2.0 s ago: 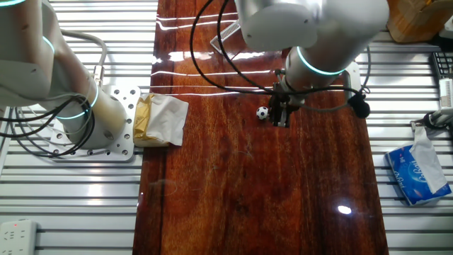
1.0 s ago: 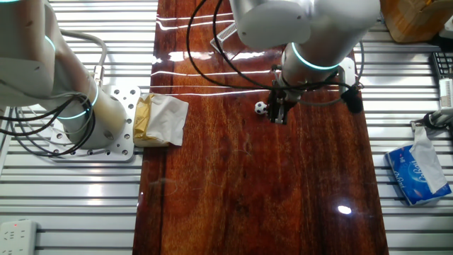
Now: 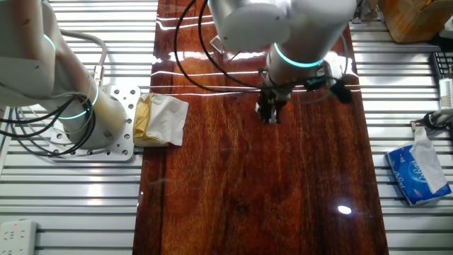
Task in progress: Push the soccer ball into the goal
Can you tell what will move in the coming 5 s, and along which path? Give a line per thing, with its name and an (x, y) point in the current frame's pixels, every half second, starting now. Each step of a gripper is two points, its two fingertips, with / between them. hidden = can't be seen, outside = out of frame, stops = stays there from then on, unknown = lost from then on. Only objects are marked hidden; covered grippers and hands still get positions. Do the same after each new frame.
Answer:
small black and white soccer ball: (260, 107) (260, 89) (259, 79) (257, 82) (250, 84) stops
gripper: (263, 120)/(263, 120) (266, 106)/(266, 106) (265, 97)/(265, 97) (266, 96)/(266, 96) (266, 97)/(266, 97) (266, 97)/(266, 97) (265, 97)/(265, 97) (266, 104)/(266, 104) (278, 109)/(278, 109) stops

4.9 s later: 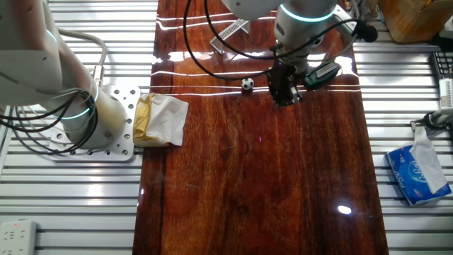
gripper: (277, 109)/(277, 109) (277, 109)/(277, 109) (277, 109)/(277, 109) (277, 114)/(277, 114) (277, 121)/(277, 121) (275, 119)/(275, 119) (276, 118)/(276, 118) (275, 118)/(275, 118) (275, 118)/(275, 118) (268, 115)/(268, 115) (250, 112)/(250, 112)

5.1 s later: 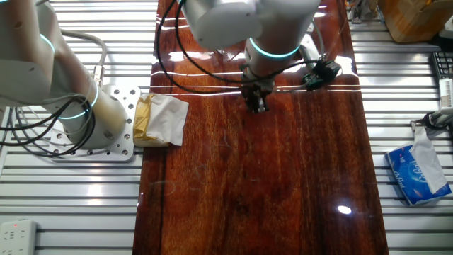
small black and white soccer ball: hidden (248, 84) (244, 81) (239, 80) (234, 81) (234, 82) (234, 82) hidden hidden hidden hidden
gripper: (249, 110)/(249, 110) (252, 96)/(252, 96) (252, 91)/(252, 91) (253, 85)/(253, 85) (251, 89)/(251, 89) (242, 96)/(242, 96) (232, 98)/(232, 98) (230, 99)/(230, 99) (233, 95)/(233, 95) (242, 78)/(242, 78) (246, 72)/(246, 72)

